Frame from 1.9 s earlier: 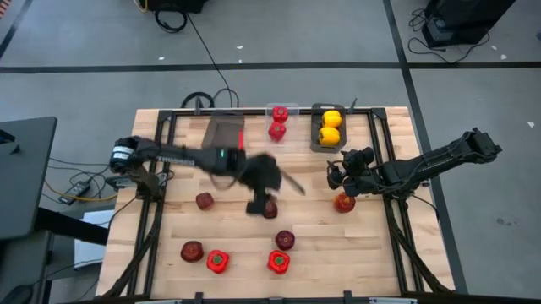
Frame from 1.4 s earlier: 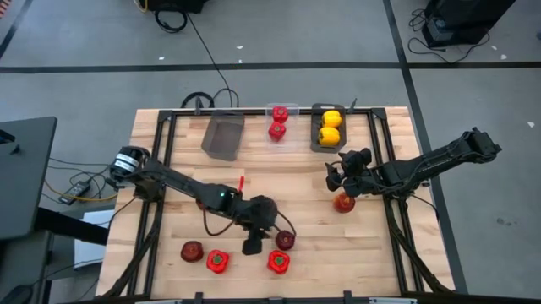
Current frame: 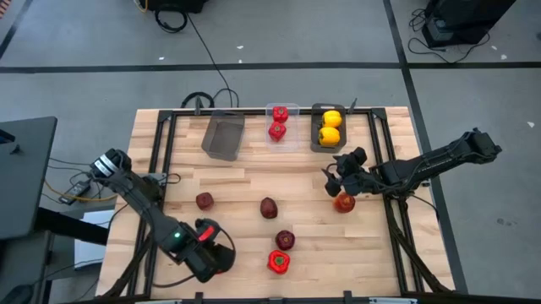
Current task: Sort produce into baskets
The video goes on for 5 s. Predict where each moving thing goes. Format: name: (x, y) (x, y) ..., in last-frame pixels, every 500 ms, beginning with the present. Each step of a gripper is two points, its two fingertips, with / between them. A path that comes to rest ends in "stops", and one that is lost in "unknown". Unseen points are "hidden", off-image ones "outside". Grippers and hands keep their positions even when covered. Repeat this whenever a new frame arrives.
red bell pepper: (217, 261) (217, 261) hidden hidden hidden hidden hidden (283, 132) (286, 131) stops
robot's left gripper: (216, 250)/(224, 254) (215, 258)/(224, 262) (212, 253)/(221, 257) (213, 252)/(222, 256) (218, 260)/(221, 261) (231, 244)/(231, 244) (252, 208)/(252, 208) (277, 141)/(277, 142) (288, 119)/(288, 119) (289, 125)/(289, 125) (282, 115)/(282, 115)
robot's right gripper: (322, 170)/(333, 157) (323, 173)/(333, 160) (323, 174)/(333, 160) (323, 175)/(333, 162) (323, 175)/(332, 162) (316, 180)/(325, 166) (299, 199)/(303, 182) (304, 188)/(312, 173) (310, 182)/(320, 170) (310, 185)/(320, 172) (312, 178)/(322, 166)

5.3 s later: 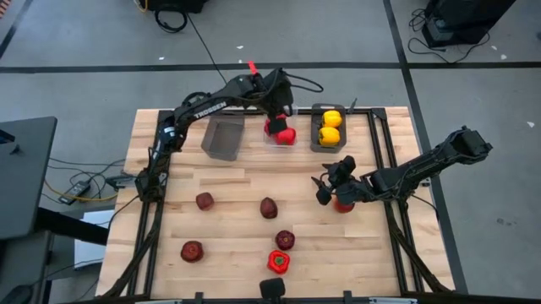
red bell pepper: (278, 262) (278, 262) (278, 262) (278, 262) (278, 262) (278, 263) (278, 263) (277, 262) (276, 262) (274, 242) (273, 189)
robot's left gripper: (281, 111)/(281, 111) (274, 149)/(275, 149) (279, 200)/(279, 200) (260, 211)/(261, 212) (254, 215)/(254, 216) (254, 193)/(254, 194) (261, 182)/(261, 183) (265, 171)/(266, 172) (256, 182)/(257, 183) (234, 198)/(234, 199) (225, 197)/(226, 198)
robot's right gripper: (312, 177)/(322, 165) (311, 178)/(321, 165) (301, 208)/(302, 191) (287, 255)/(283, 240) (285, 267)/(281, 256) (283, 263)/(280, 254) (282, 262)/(279, 252) (280, 261)/(279, 256) (278, 261)/(278, 260) (280, 252)/(280, 251) (278, 199)/(278, 198)

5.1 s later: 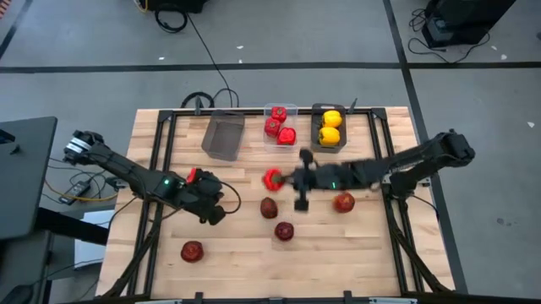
red bell pepper: (273, 179) (287, 117) (287, 117) stops
robot's left gripper: (224, 194)/(225, 195) (228, 184)/(228, 185) (232, 167)/(233, 169) (229, 152)/(233, 160) (233, 152)/(237, 159) (238, 161)/(242, 168) (252, 174)/(253, 182) stops
robot's right gripper: (278, 181)/(278, 179) (287, 116)/(288, 115) (296, 109)/(296, 109) (291, 114)/(294, 110) (311, 143)/(316, 135) (326, 184)/(329, 179) (343, 203)/(347, 198) (348, 205)/(353, 199) (349, 206)/(353, 202) (350, 206)/(350, 205) (348, 202)/(348, 202)

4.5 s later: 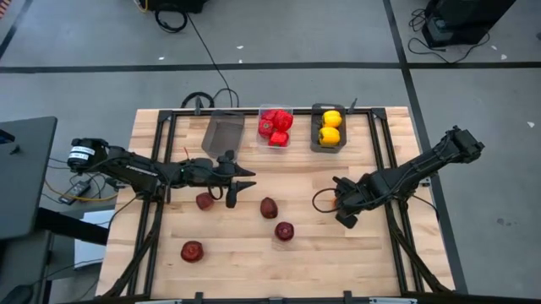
red and yellow apple: (343, 202) (343, 202) (343, 202) (343, 202) (342, 203) (342, 205) (343, 207) (344, 209) (343, 209) (334, 214) (320, 223)
robot's left gripper: (256, 174)/(257, 183) (256, 174)/(257, 182) (256, 174)/(257, 182) (256, 174)/(257, 182) (255, 175)/(256, 183) (255, 175)/(256, 183) (255, 175)/(256, 183) (255, 175)/(256, 183) (255, 175)/(256, 183) (249, 174)/(250, 182) (240, 173)/(241, 180)
robot's right gripper: (350, 206)/(350, 205) (348, 202)/(348, 202) (344, 201)/(349, 192) (347, 195)/(347, 194) (349, 196)/(351, 192) (345, 205)/(349, 196) (346, 204)/(349, 197) (342, 209)/(345, 200) (344, 208)/(345, 204) (332, 207)/(332, 207) (325, 207)/(325, 201)

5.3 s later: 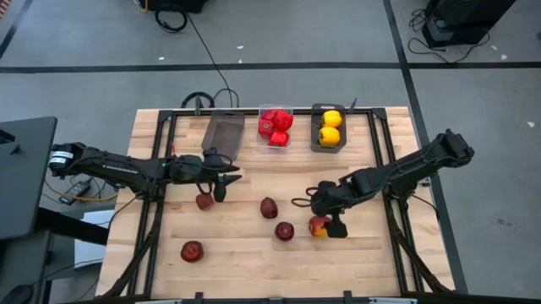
red and yellow apple: (320, 226) (315, 233) (294, 208) (272, 184) (250, 159) (251, 159) (251, 158) (252, 159) (253, 161) (255, 162) (260, 165)
robot's left gripper: (240, 169)/(242, 176) (240, 169)/(242, 176) (241, 163)/(243, 170) (242, 149)/(245, 158) (247, 153)/(249, 162) (248, 151)/(249, 154) (249, 154)/(249, 154) (248, 145)/(248, 146) (244, 145)/(248, 153) (245, 151)/(251, 161) (256, 155)/(262, 168)
robot's right gripper: (322, 229)/(318, 211) (319, 241)/(316, 222) (288, 193)/(289, 173) (256, 173)/(260, 153) (252, 169)/(256, 150) (252, 169)/(256, 150) (252, 170)/(256, 150) (252, 167)/(258, 146) (263, 160)/(271, 145) (265, 172)/(273, 156) (269, 174)/(276, 159)

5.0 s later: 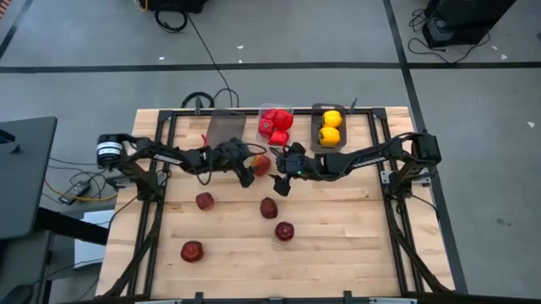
red and yellow apple: (260, 165) (268, 182) (268, 182) (268, 182) (268, 181) (263, 175) (242, 154) (229, 140) (228, 138) (228, 138) (224, 127)
robot's left gripper: (256, 155)/(262, 168) (263, 175)/(264, 185) (263, 174)/(264, 185) (263, 174)/(264, 185) (264, 171)/(265, 181) (260, 158)/(261, 169) (241, 145)/(245, 157) (233, 152)/(237, 164) (234, 183)/(233, 196) (246, 173)/(248, 183) (240, 151)/(244, 159)
robot's right gripper: (269, 174)/(276, 159) (284, 186)/(288, 169) (282, 181)/(283, 173) (280, 182)/(281, 176) (281, 180)/(281, 179) (273, 169)/(274, 169) (250, 144)/(250, 143) (245, 136)/(248, 127) (269, 152)/(273, 138) (283, 178)/(285, 166) (292, 182)/(294, 171)

